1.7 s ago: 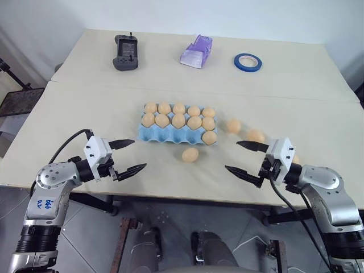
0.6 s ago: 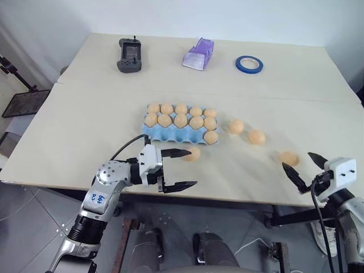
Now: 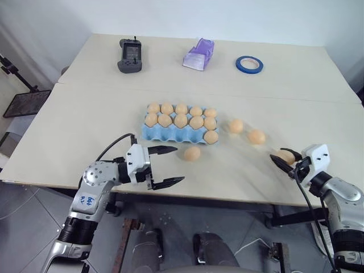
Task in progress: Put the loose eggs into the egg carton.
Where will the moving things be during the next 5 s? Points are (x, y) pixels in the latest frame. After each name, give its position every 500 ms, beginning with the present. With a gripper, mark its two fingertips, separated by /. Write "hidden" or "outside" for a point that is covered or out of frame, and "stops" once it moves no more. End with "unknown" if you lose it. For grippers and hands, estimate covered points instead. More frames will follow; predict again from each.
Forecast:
brown egg: (285, 157) (233, 141) (199, 133) (193, 136) stops
brown egg: (257, 137) (256, 137) (257, 137) (256, 137) (253, 136) (254, 136) (236, 131) (197, 129) (176, 133) stops
left gripper: (178, 148)/(185, 177) (160, 149)/(170, 174) (151, 150)/(163, 173) (165, 152)/(174, 177) (182, 151)/(189, 179) (180, 149)/(188, 176) (162, 149)/(172, 173) (142, 149)/(156, 171) (149, 148)/(162, 169) (165, 144)/(176, 168) (174, 143)/(183, 168)
right gripper: (280, 148)/(270, 154) (228, 133)/(219, 140) (202, 121)/(191, 133) (241, 129)/(222, 143) (279, 140)/(256, 151) (259, 129)/(243, 138) (231, 122)/(222, 130) (191, 120)/(182, 131) (199, 128)/(186, 140) (245, 137)/(225, 149) (254, 132)/(233, 143)

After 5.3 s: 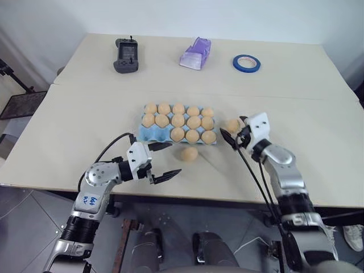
brown egg: (233, 126) (234, 124) (206, 108) (170, 124) (156, 133) (158, 134) (158, 134) (162, 134) stops
brown egg: (189, 154) (188, 154) (185, 154) (186, 154) (186, 153) (187, 155) (187, 154) (191, 154) (193, 154) (162, 154) (156, 146)
left gripper: (172, 144)/(182, 169) (168, 143)/(180, 168) (154, 146)/(168, 167) (128, 146)/(146, 164) (125, 145)/(144, 162) (133, 147)/(150, 166) (153, 149)/(167, 168) (185, 148)/(198, 167) (192, 148)/(201, 158) (160, 148)/(170, 159) (148, 144)/(160, 158)
right gripper: (239, 117)/(220, 128) (233, 117)/(222, 123) (202, 100)/(193, 109) (165, 117)/(159, 129) (152, 115)/(140, 136) (198, 127)/(188, 151) (232, 143)/(222, 168) (237, 140)/(224, 165) (236, 139)/(222, 164) (224, 145)/(214, 172) (228, 142)/(217, 169)

